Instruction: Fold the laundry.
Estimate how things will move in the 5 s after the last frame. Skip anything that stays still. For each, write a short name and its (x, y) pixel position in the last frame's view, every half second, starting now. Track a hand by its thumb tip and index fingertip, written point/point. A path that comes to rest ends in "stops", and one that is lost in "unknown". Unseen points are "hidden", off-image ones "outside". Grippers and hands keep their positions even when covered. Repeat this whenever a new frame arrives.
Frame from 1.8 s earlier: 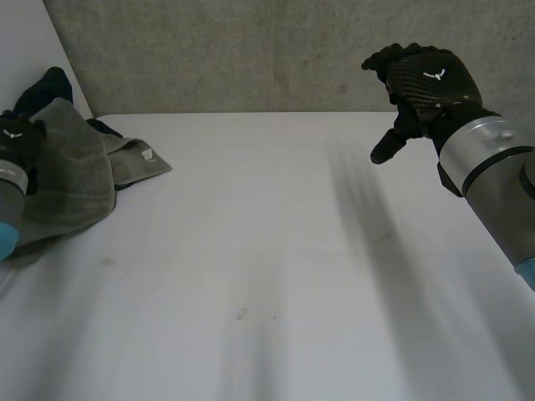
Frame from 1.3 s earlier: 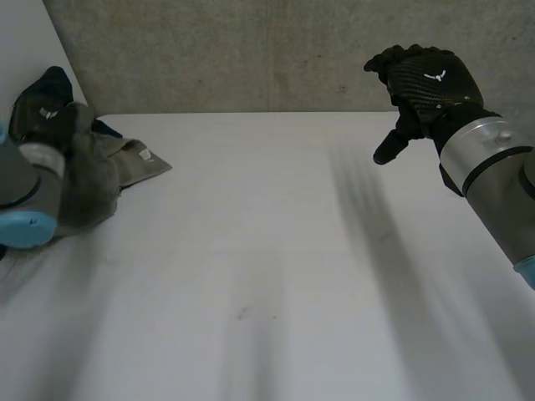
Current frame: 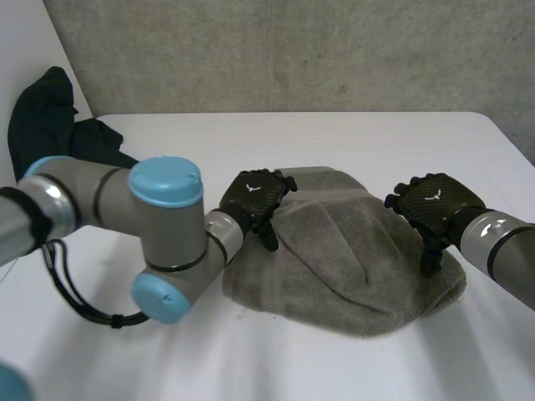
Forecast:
grey towel: (339, 253) (322, 236) (304, 219) (287, 213) (268, 222) (254, 230) (246, 236) (239, 241) (233, 246) (234, 120) (282, 215)
left robot hand: (273, 247)/(295, 187) (254, 191)/(271, 146) (235, 135)/(246, 104) (229, 134)/(238, 112) (242, 215)/(254, 193) (244, 250)/(258, 228) (232, 218)/(246, 194) (220, 186)/(233, 159) (210, 171)/(223, 142) (142, 35)/(157, 29) (228, 221)/(244, 203)
right robot hand: (428, 273)/(387, 204) (404, 246)/(369, 192) (379, 219)/(350, 180) (360, 203)/(330, 168) (347, 205)/(306, 155) (337, 210)/(290, 152) (330, 221)/(284, 162) (323, 231)/(278, 172) (289, 255)/(267, 205) (311, 75)/(301, 47) (340, 231)/(326, 215)

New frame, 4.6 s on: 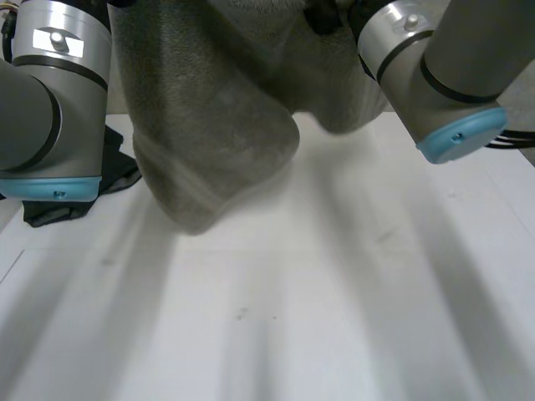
grey towel: (234, 88) (294, 246) (290, 264) (290, 264) (290, 264) (294, 260) (299, 256) (299, 253) (283, 199) (281, 219) (284, 246)
left robot hand: (125, 0)/(140, 0) (253, 276)/(270, 254) (171, 241)/(206, 170) (204, 304)/(252, 259) (211, 292)/(255, 254) (223, 260)/(252, 237) (214, 235)/(233, 217) (189, 224)/(207, 202) (142, 159)/(151, 132) (150, 168)/(155, 146) (167, 189)/(173, 171)
right robot hand: (320, 28)/(311, 4) (344, 282)/(329, 267) (369, 243)/(320, 181) (358, 285)/(310, 246) (359, 283)/(329, 257) (368, 278)/(343, 256) (380, 277)/(336, 236) (351, 290)/(313, 263) (435, 177)/(409, 150) (423, 198)/(405, 178) (400, 272)/(379, 240)

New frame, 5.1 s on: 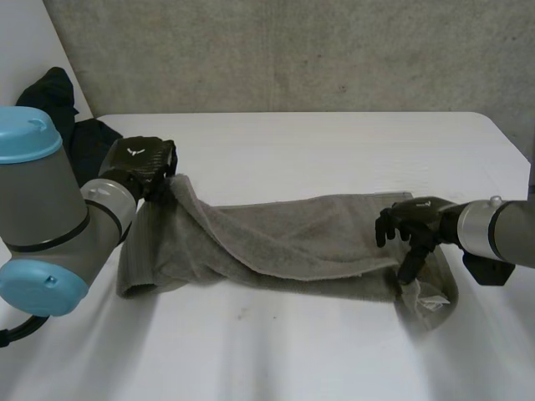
grey towel: (284, 246) (284, 247) (281, 241) (300, 192) (297, 42) (285, 187) (280, 219) (280, 221) (280, 221) (280, 220) (292, 241)
left robot hand: (166, 188)/(173, 170) (166, 190)/(172, 173) (163, 184)/(170, 165) (149, 146)/(157, 129) (125, 0)/(134, 0) (157, 209)/(161, 181) (158, 257)/(182, 189) (157, 260)/(195, 220) (161, 258)/(188, 227) (155, 250)/(174, 229) (137, 282)/(156, 259)
right robot hand: (403, 282)/(380, 244) (396, 305)/(375, 258) (393, 262)/(385, 238) (461, 174)/(428, 148) (472, 0)/(460, 0) (405, 220)/(385, 195) (402, 266)/(379, 234) (404, 273)/(380, 241) (404, 273)/(380, 241) (404, 274)/(380, 242) (432, 303)/(402, 273)

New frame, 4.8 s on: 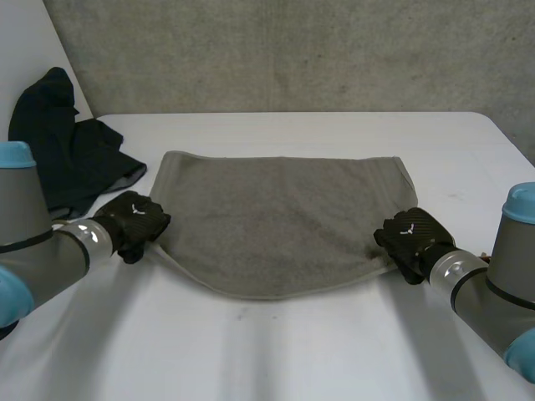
grey towel: (280, 221) (309, 271) (310, 269) (311, 267) (295, 147) (289, 139) (299, 235) (306, 234) (301, 229) (295, 224) (294, 232)
left robot hand: (145, 249)/(163, 228) (125, 331)/(145, 307) (139, 303)/(158, 279) (153, 275)/(171, 252) (110, 106)/(127, 95) (105, 97)/(118, 85) (138, 220)/(144, 197) (141, 187)/(147, 165) (146, 167)/(150, 146) (140, 165)/(143, 145) (122, 216)/(129, 196)
right robot hand: (405, 276)/(380, 243) (472, 344)/(435, 318) (467, 328)/(433, 301) (461, 312)/(432, 284) (485, 123)/(465, 107) (476, 122)/(456, 105) (443, 299)/(415, 262) (423, 321)/(397, 261) (377, 321)/(358, 257) (396, 290)/(389, 255) (485, 276)/(466, 251)

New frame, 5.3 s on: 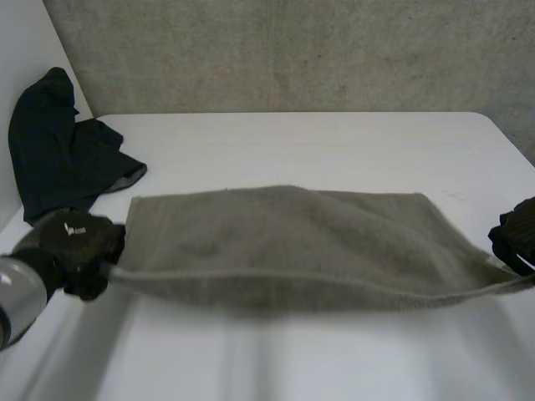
grey towel: (301, 250) (293, 249) (288, 248) (289, 249) (290, 250) (374, 259) (341, 261) (320, 263) (309, 264) stops
left robot hand: (104, 277)/(118, 255) (122, 240)/(132, 218) (138, 226)/(147, 189) (148, 243)/(161, 174) (149, 252)/(162, 182) (150, 251)/(163, 177) (200, 251)/(223, 173) (223, 245)/(246, 164) (237, 236)/(257, 153) (279, 308)/(290, 239) (279, 252)/(313, 164)
right robot hand: (528, 277)/(497, 251) (482, 236)/(459, 209) (454, 211)/(435, 172) (455, 218)/(438, 161) (463, 256)/(453, 229) (506, 212)/(492, 175) (384, 270)/(346, 212) (335, 289)/(297, 220) (316, 289)/(285, 214) (336, 299)/(317, 235) (374, 291)/(358, 217)

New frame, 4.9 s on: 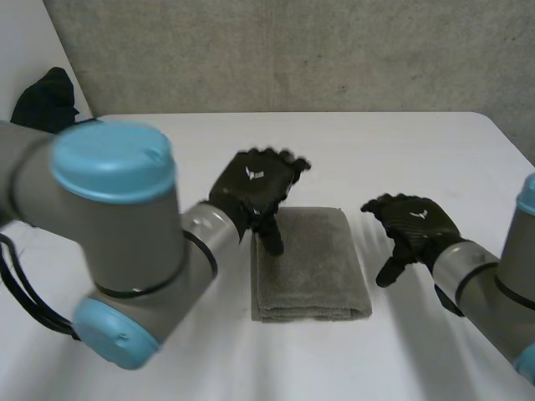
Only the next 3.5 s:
grey towel: (308, 266) (308, 266) (303, 262) (395, 209) (466, 178) (491, 180) stops
left robot hand: (277, 252)/(308, 166) (288, 249)/(334, 154) (287, 253)/(332, 159) (285, 263)/(328, 173) (281, 270)/(321, 185) (267, 256)/(304, 173) (184, 208)/(215, 134) (84, 171)/(108, 116)
right robot hand: (380, 283)/(364, 209) (350, 321)/(337, 248) (329, 295)/(323, 252) (430, 219)/(427, 187) (505, 180)/(504, 153) (525, 190)/(525, 160) outside (370, 216)/(338, 141)

